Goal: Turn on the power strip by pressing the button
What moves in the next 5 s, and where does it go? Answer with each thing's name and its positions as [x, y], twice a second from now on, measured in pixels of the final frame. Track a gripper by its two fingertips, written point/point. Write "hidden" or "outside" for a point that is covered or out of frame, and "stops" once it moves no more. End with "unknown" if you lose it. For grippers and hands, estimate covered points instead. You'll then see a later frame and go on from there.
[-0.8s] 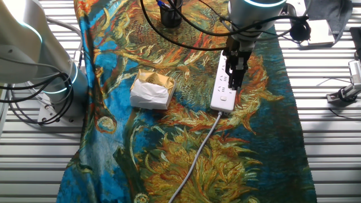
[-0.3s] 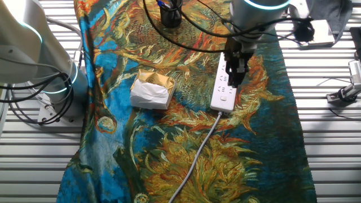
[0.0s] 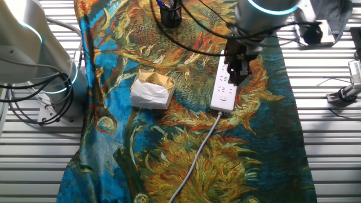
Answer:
gripper: [227, 62]/[232, 83] [228, 69]/[230, 76] [230, 72]/[230, 72] [244, 69]/[244, 69] [249, 67]/[249, 67] [250, 74]/[250, 74] [244, 79]/[244, 79] [238, 88]/[238, 88] [231, 93]/[231, 93] stops

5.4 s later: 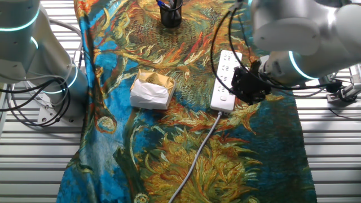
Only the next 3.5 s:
gripper: [231, 93]/[231, 93] [226, 93]/[226, 93] [220, 99]/[220, 99] [221, 100]/[221, 100] [224, 101]/[224, 101] [221, 94]/[221, 94] [222, 76]/[222, 76] [225, 73]/[225, 73]

